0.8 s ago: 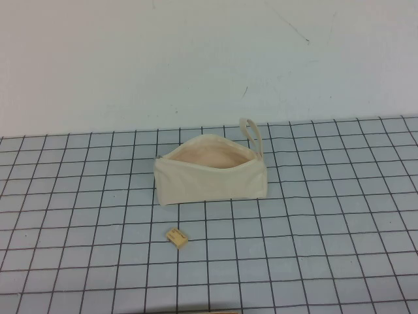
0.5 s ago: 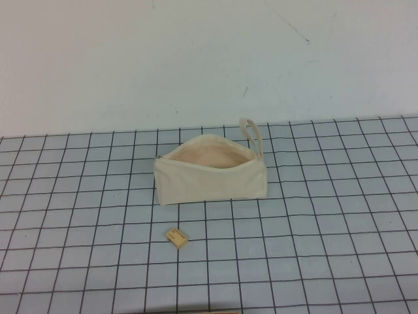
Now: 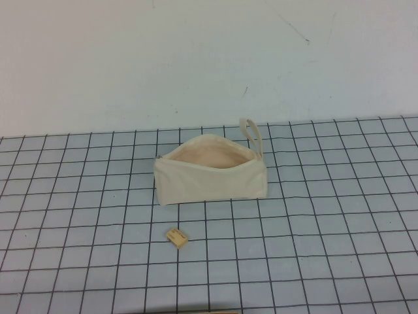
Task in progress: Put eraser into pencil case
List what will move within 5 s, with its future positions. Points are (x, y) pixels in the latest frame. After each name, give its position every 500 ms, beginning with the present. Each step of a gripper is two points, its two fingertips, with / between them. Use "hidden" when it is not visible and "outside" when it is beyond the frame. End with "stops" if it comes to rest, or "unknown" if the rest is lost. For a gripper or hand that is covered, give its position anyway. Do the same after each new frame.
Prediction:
small yellow eraser: (177, 237) (177, 237) (177, 237) (177, 237) (177, 237) (177, 237) (177, 237) hidden hidden (203, 145) hidden
robot's left gripper: outside outside outside outside (49, 226)/(49, 226) (163, 215)/(163, 215) (158, 222)/(180, 236) (165, 226)/(184, 242) (172, 234)/(183, 242) (190, 120)/(204, 128) (174, 94)/(183, 99)

